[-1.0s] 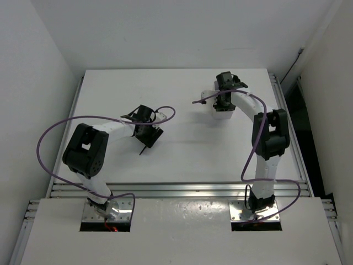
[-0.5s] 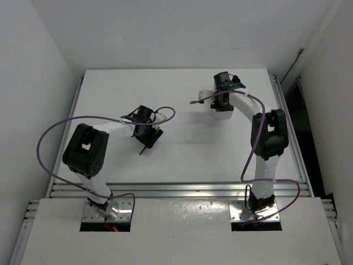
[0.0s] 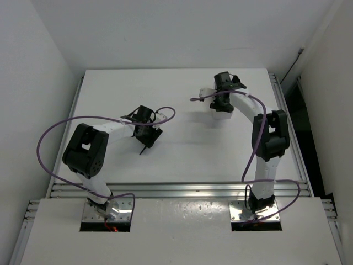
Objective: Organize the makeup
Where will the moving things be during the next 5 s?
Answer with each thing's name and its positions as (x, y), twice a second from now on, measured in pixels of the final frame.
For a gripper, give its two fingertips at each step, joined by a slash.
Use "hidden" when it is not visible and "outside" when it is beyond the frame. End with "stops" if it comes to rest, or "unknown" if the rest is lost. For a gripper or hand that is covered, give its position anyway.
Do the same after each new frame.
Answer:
thin black makeup brush: (151, 141) (152, 139) (151, 135) (166, 91) (190, 60) (218, 69) (220, 76) (223, 84) stops
robot's left gripper: (145, 139)/(153, 146) (152, 141)/(153, 142) (153, 136)/(153, 136) (156, 104)/(156, 104) (196, 62)/(196, 62) (222, 69)/(222, 69) (220, 77)/(220, 77) (214, 81)/(225, 89) (206, 63)/(220, 73) (124, 78)/(144, 84) (103, 131)/(123, 133)
robot's right gripper: (228, 109)/(230, 101) (231, 101)/(236, 93) (233, 106)/(242, 99) (237, 108)/(247, 107) (233, 114)/(240, 113) (234, 114)/(240, 114) (233, 114)/(238, 115) (235, 109)/(240, 111) (233, 117)/(246, 120) (235, 123)/(251, 127) (228, 131)/(246, 133)

